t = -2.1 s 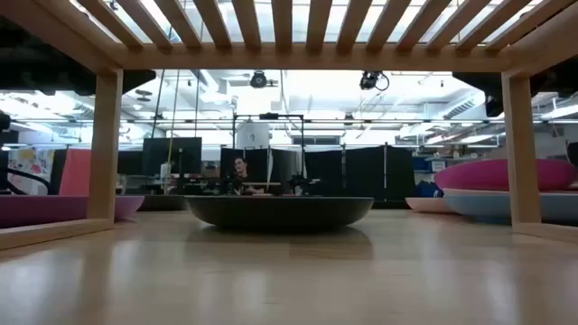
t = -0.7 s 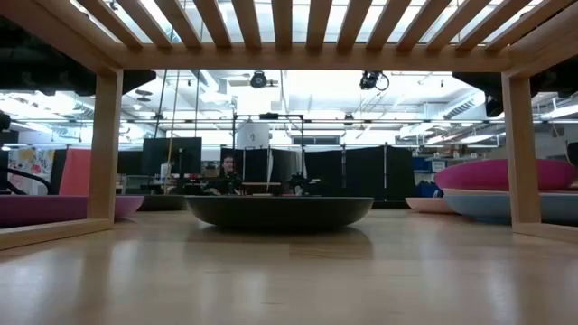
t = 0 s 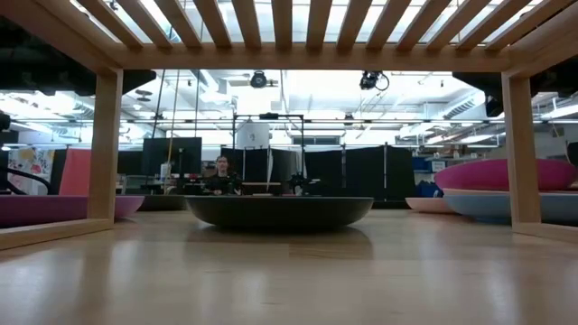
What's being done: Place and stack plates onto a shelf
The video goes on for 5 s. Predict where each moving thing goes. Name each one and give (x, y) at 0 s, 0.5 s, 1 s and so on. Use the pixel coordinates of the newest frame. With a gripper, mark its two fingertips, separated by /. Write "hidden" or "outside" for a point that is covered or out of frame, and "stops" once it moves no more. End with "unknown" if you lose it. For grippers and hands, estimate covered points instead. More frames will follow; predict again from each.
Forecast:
magenta plate: (506, 177) (506, 177) (506, 177) (506, 177) (506, 177) (506, 177) (506, 177) (506, 177) (499, 178) (493, 179) (499, 177)
right gripper: (452, 75)/(456, 70) (452, 75)/(456, 70) (456, 61)/(460, 54) (458, 48)/(462, 42) (458, 60)/(464, 55) (465, 102)/(464, 93) (465, 131)/(463, 125) (480, 162)/(476, 156) (486, 172)/(483, 167) stops

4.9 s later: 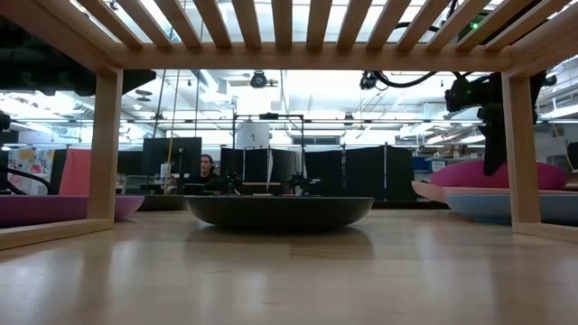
magenta plate: (499, 178) (499, 176) (442, 104) (386, 32) (385, 13) (432, 9) (443, 9) (437, 5) hidden hidden hidden

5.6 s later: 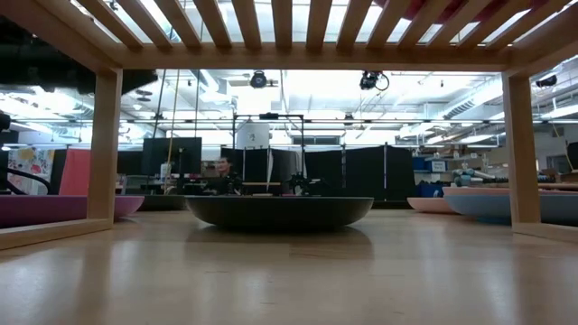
black plate: (155, 202) (155, 202) (155, 202) (155, 202) (155, 202) (155, 202) (155, 202) (155, 202) (154, 201) (161, 187) (178, 134)
left gripper: (158, 76)/(154, 70) (150, 48)/(149, 39) (170, 91)/(175, 83) (165, 142)/(172, 138) (162, 173)/(171, 170) (163, 190)/(172, 186) (165, 199)/(174, 194) (163, 206)/(169, 199) (163, 204)/(167, 199) (171, 182)/(175, 177) (185, 119)/(189, 113)
right gripper: outside outside (422, 36)/(433, 27) (409, 57)/(421, 49) (401, 70)/(410, 64) (397, 74)/(406, 69) stops

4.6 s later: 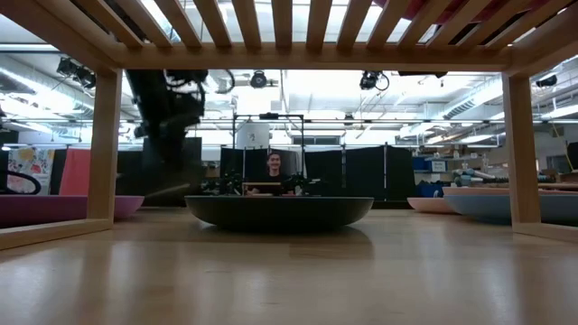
black plate: (163, 183) (184, 116) (200, 45) (198, 15) (196, 8) (194, 4) (194, 4) hidden (199, 3) stops
left gripper: (173, 177)/(177, 172) (189, 99)/(193, 93) (202, 38)/(206, 32) outside outside outside outside outside outside outside outside
right gripper: (397, 74)/(406, 69) (399, 75)/(407, 70) (400, 77)/(408, 71) (400, 78)/(408, 72) (400, 78)/(408, 72) (400, 78)/(408, 72) (400, 78)/(408, 72) (400, 78)/(408, 72) (400, 78)/(408, 72) (401, 78)/(409, 73) (400, 87)/(409, 83)

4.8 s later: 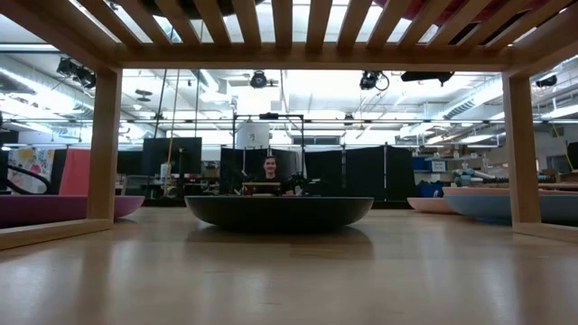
peach plate: (453, 205) (453, 205) (453, 205) (453, 205) (453, 205) (454, 205) (455, 202) (452, 199) (447, 198) (441, 197) (436, 197)
right gripper: (401, 79)/(409, 73) (399, 99)/(409, 98) (398, 120)/(409, 123) (405, 149)/(419, 152) (400, 179)/(419, 180) (400, 200)/(421, 195) (405, 211)/(419, 200) (406, 209)/(414, 200) (404, 204)/(411, 197) (402, 199)/(408, 193) (401, 196)/(406, 192)

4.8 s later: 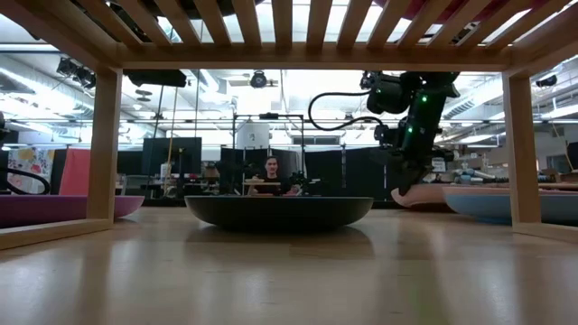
peach plate: (438, 197) (433, 197) (425, 163) (417, 128) (406, 84) (398, 38) (409, 10) (430, 4) hidden hidden hidden
right gripper: (401, 196)/(406, 191) (401, 197)/(406, 192) (398, 149)/(402, 145) (395, 102)/(399, 97) (389, 48)/(393, 43) (383, 5)/(387, 1) outside outside outside outside outside

